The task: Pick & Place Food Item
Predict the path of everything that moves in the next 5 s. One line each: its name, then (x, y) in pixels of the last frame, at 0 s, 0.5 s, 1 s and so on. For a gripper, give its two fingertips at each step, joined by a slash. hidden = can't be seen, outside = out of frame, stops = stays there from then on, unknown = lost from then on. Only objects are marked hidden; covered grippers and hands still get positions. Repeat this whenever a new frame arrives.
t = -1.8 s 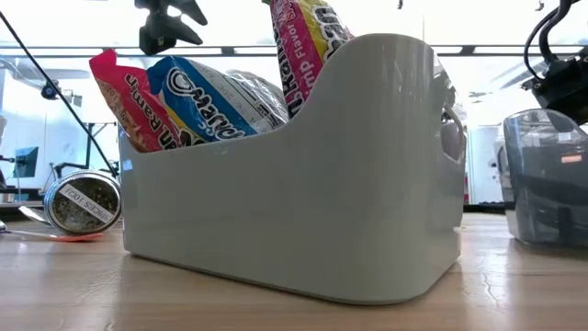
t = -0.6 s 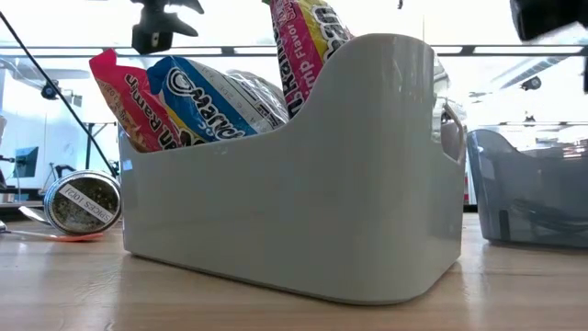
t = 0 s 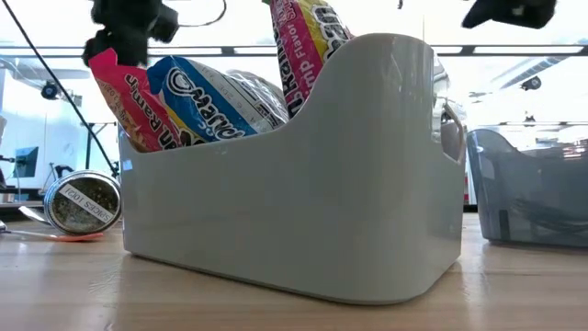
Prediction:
labeled spice jar with metal lid: (84, 202) (84, 202) (84, 202) (84, 202) (84, 202) (84, 202) (84, 202) (84, 202) (73, 203) (54, 204) (49, 204)
red-tipped utensil: (53, 236) (53, 236) (53, 236) (53, 236) (53, 236) (53, 236) (53, 236) (53, 236) (41, 238) (17, 243) (11, 244)
robot's left gripper: (135, 81)/(144, 67) (123, 134)/(128, 131) (123, 173)/(132, 167) (122, 186)/(133, 185) (118, 197)/(129, 197) (109, 204)/(118, 203) (101, 210)/(107, 209) (116, 210)/(121, 209) (112, 209)/(115, 205) (120, 196)/(123, 189) (126, 194)/(128, 189)
robot's right gripper: (465, 2)/(467, 26) (433, 27)/(439, 47) (430, 33)/(437, 53) (425, 26)/(431, 48) (420, 19)/(426, 42) (418, 16)/(424, 40) (419, 17)/(424, 40) (419, 17)/(424, 40) (419, 16)/(423, 39) outside/(401, 10) outside/(401, 10)

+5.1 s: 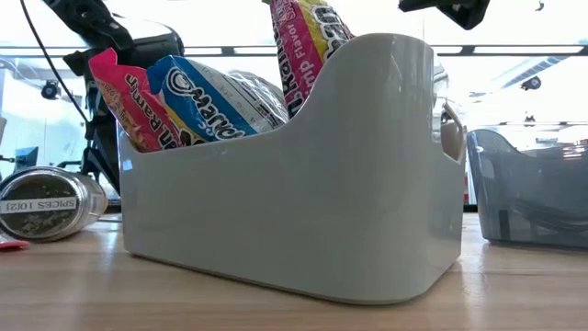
robot's left gripper: (127, 193)/(129, 190) (139, 187)/(139, 187) (160, 166)/(160, 164) (163, 176)/(156, 175) (168, 201)/(158, 208) (167, 213)/(161, 219) (164, 215)/(162, 217) (151, 215)/(134, 216) (198, 169)/(172, 179) (209, 188)/(180, 200) (214, 196)/(184, 209)

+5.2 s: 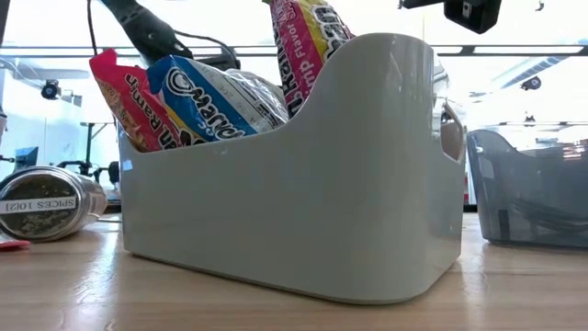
robot's left gripper: (211, 207)/(179, 220) (203, 213)/(182, 221) (202, 211)/(185, 218) (205, 190)/(194, 193) (245, 89)/(244, 73) outside outside outside outside outside outside
robot's right gripper: outside/(404, 7) outside/(403, 4) outside outside outside outside outside outside outside outside outside

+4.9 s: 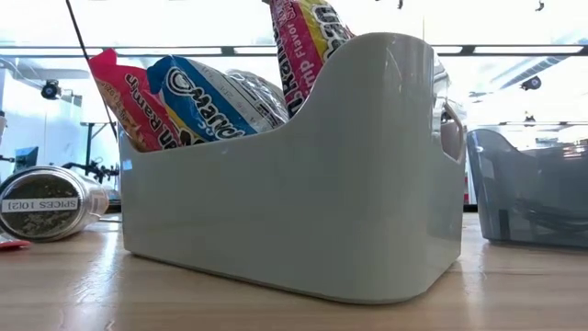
robot's left gripper: outside outside outside (283, 33)/outside (286, 46)/(304, 6) (277, 59)/(298, 23) (276, 61)/(297, 26) (280, 54)/(294, 28) (274, 57)/(292, 18) (279, 53)/(294, 20) (281, 46)/(291, 20)
robot's right gripper: outside outside outside outside/(342, 18) (331, 44)/(340, 58) (298, 59)/(309, 69) (289, 54)/(301, 62) (283, 49)/(295, 58) (278, 43)/(290, 53) stops

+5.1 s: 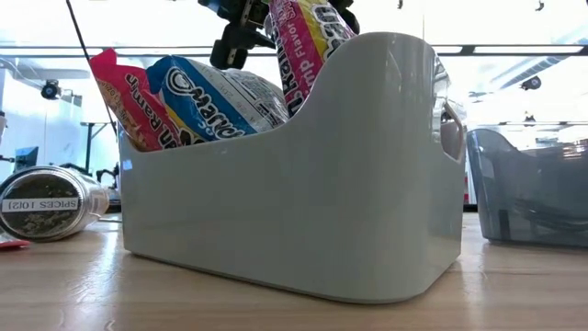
small clear bottle: (283, 29) (281, 28) (230, 27) (140, 6) hidden hidden hidden hidden hidden hidden hidden
robot's left gripper: (280, 45)/(291, 20) (279, 43)/(289, 18) (231, 43)/(238, 19) outside outside outside outside outside outside outside outside
robot's right gripper: (277, 42)/(289, 53) (272, 38)/(293, 56) (277, 19)/(294, 51) (304, 12)/(317, 48) (304, 12)/(317, 48) (303, 11)/(318, 48) (317, 9)/(325, 47) (330, 30)/(335, 63) (332, 34)/(337, 66) stops

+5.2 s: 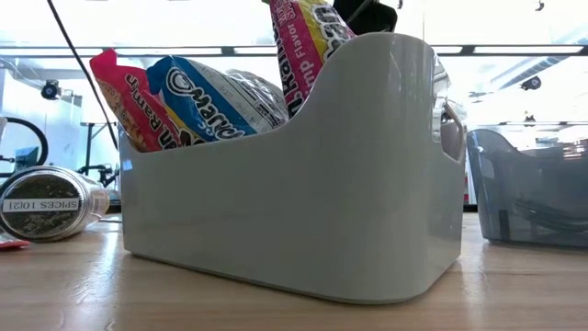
robot's left gripper: outside outside outside outside outside outside outside outside (20, 50)/outside (150, 107)/(131, 92) (157, 150)/(133, 144)
robot's right gripper: (335, 31)/(338, 65) (335, 31)/(338, 65) (335, 31)/(338, 65) (338, 28)/(339, 64) (339, 28)/(338, 64) (342, 24)/(340, 63) (342, 24)/(339, 63) (341, 23)/(339, 62) (315, 10)/(320, 53) outside/(290, 44) outside/(297, 39)

